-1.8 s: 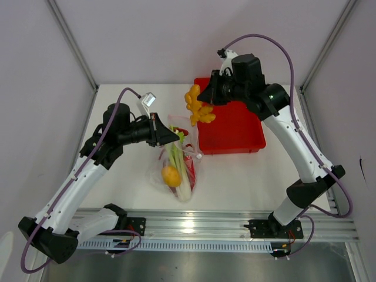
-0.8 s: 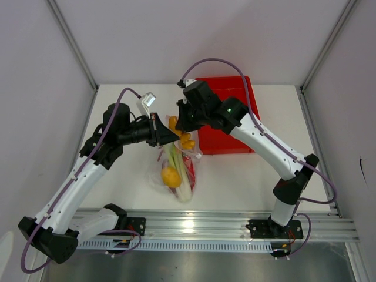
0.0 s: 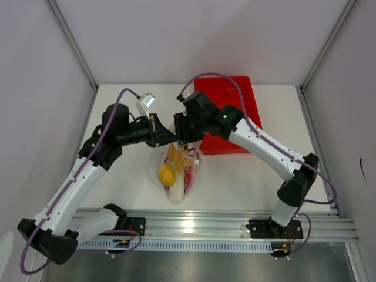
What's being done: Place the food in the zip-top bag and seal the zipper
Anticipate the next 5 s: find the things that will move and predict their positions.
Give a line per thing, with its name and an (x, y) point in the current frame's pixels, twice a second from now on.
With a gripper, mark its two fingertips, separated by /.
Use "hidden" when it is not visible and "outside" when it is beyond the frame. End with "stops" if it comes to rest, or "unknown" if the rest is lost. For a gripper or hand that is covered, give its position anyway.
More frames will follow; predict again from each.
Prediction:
yellow-orange toy ginger root: (178, 158) (178, 158) (178, 159) (178, 159) (183, 160) (185, 162) (185, 165) (181, 172) (180, 175) (179, 177) (179, 179)
clear zip-top bag: (176, 161) (176, 160) (176, 160) (177, 156) (185, 142) (186, 146) (185, 149) (182, 154) (181, 157) (178, 161) (176, 163)
green and white toy celery: (177, 165) (177, 164) (177, 164) (178, 160) (183, 141) (182, 142) (180, 144) (178, 148) (177, 153) (173, 157) (171, 159)
yellow toy lemon: (166, 175) (166, 175) (166, 175) (168, 172) (176, 157) (178, 159) (179, 162) (176, 168) (174, 170) (171, 170) (169, 170)
dark red toy lobster: (178, 160) (178, 160) (178, 159) (180, 155) (188, 136) (186, 138) (184, 142) (182, 150) (180, 154) (177, 156) (176, 157)
red toy chili pepper: (188, 174) (188, 173) (188, 173) (189, 169) (192, 153) (190, 155) (187, 160) (181, 170) (181, 173) stops
robot's left gripper: (178, 138)/(178, 138) (178, 138)/(178, 138) (178, 138)/(178, 138) (178, 138)/(178, 138) (176, 143)/(176, 143) (173, 148)/(173, 148) (173, 145)/(173, 145) (175, 148)/(175, 148) (175, 148)/(175, 148) (169, 152)/(169, 152) (168, 154)/(168, 154)
robot's right gripper: (176, 142)/(184, 140) (200, 118)/(209, 117) (193, 129)/(199, 128) (194, 131)/(194, 131) (191, 128)/(191, 128) (184, 133)/(184, 133) (185, 134)/(185, 134) (179, 140)/(179, 140) (173, 143)/(173, 143) (165, 147)/(172, 144) (175, 152)/(189, 144)

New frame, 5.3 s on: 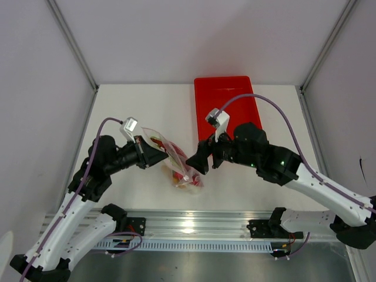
green and white toy celery: (171, 159) (170, 158) (170, 158) (172, 161) (173, 165) (172, 168) (172, 170) stops
red toy chili pepper: (180, 176) (180, 175) (180, 174) (183, 173) (187, 173) (187, 175) (188, 174) stops
robot's left gripper: (168, 154)/(168, 154) (167, 154)/(167, 154) (167, 154)/(167, 154) (168, 153)/(168, 153) (162, 149)/(167, 151) (182, 137)/(188, 152) (193, 141)/(197, 156) (199, 150)/(201, 160) (199, 150)/(201, 158) (198, 146)/(200, 155) (199, 150)/(200, 158)
robot's right gripper: (186, 161)/(199, 149) (191, 192)/(199, 177) (185, 181)/(193, 168) (189, 165)/(189, 165) (194, 158)/(194, 158) stops

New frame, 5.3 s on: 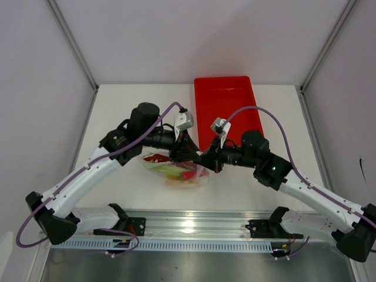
yellow toy lemon: (173, 175) (174, 176) (174, 178) (176, 181) (176, 182) (177, 183) (177, 180) (176, 179) (177, 180) stops
dark red toy lobster: (173, 163) (172, 163) (172, 163) (168, 168) (168, 169) (168, 171) (169, 165) (169, 162) (169, 166) stops
red toy chili pepper: (190, 175) (191, 174) (192, 172) (193, 172) (194, 172) (195, 174) (193, 169) (192, 166) (194, 169) stops
robot's left gripper: (200, 153)/(201, 158) (201, 154)/(201, 155) (194, 153)/(194, 153) (188, 156)/(189, 156) (191, 156)/(191, 157) (191, 157)/(191, 158) (190, 152)/(190, 153) (184, 148)/(184, 149) (186, 154)/(186, 154) (187, 157)/(187, 157) (185, 153)/(186, 153)
robot's right gripper: (194, 160)/(194, 160) (193, 159)/(193, 159) (195, 154)/(195, 154) (190, 159)/(192, 156) (189, 160)/(189, 159) (187, 167)/(187, 167) (189, 151)/(189, 151) (189, 143)/(189, 143) (190, 153)/(190, 147) (185, 165)/(185, 164) (183, 159)/(183, 159)

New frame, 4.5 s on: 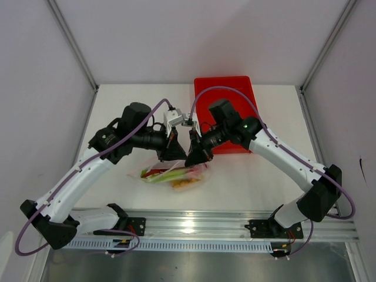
yellow-orange toy ginger root: (186, 182) (186, 181) (187, 177) (187, 175) (187, 178) (186, 182) (186, 182) (184, 177) (188, 172) (183, 168) (174, 156)
clear zip-top bag: (172, 173) (172, 171) (172, 168) (171, 165) (171, 170) (170, 175) (169, 176) (171, 164) (178, 156) (168, 154) (164, 144)
green and white toy celery: (170, 175) (170, 174) (170, 173) (170, 175) (169, 181) (167, 185) (166, 185) (169, 173) (175, 164) (164, 161) (166, 153)
yellow toy lemon: (177, 182) (177, 181) (177, 180) (178, 181) (177, 185) (176, 189) (175, 189) (173, 184) (179, 178) (173, 179) (171, 171)
dark red toy lobster: (170, 170) (169, 168) (169, 165) (167, 165) (168, 170) (166, 174) (165, 175) (170, 160) (176, 151) (164, 149) (162, 143)
red toy chili pepper: (194, 172) (194, 172) (191, 167) (188, 161) (187, 164) (187, 168) (186, 168) (188, 162) (193, 157) (185, 157) (186, 150)
robot's left gripper: (187, 157)/(187, 157) (185, 152)/(185, 153) (180, 146)/(180, 146) (161, 151)/(161, 151) (169, 158)/(169, 158) (169, 160)/(169, 160) (167, 161)/(168, 162) (160, 149)/(161, 149) (150, 148)/(150, 148) (116, 137)/(140, 141) (117, 130)/(141, 134)
robot's right gripper: (185, 165)/(185, 165) (183, 158)/(183, 158) (189, 137)/(189, 137) (196, 127)/(196, 127) (189, 135)/(193, 120) (177, 161)/(175, 148) (169, 157)/(169, 157) (181, 136)/(181, 136) (190, 127)/(190, 127) (175, 130)/(175, 130) (161, 117)/(161, 117)

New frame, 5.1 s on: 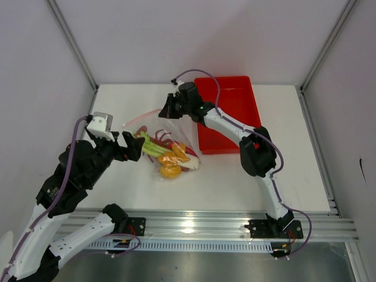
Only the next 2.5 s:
robot's left gripper: (121, 132)/(144, 137) (130, 139)/(151, 144) (145, 144)/(163, 148) (164, 154)/(177, 158) (169, 158)/(180, 161) (169, 156)/(181, 160)
robot's right gripper: (159, 116)/(159, 116) (154, 109)/(168, 111) (194, 113)/(214, 113) (229, 154)/(250, 155) (235, 160)/(255, 162) (234, 158)/(253, 161)

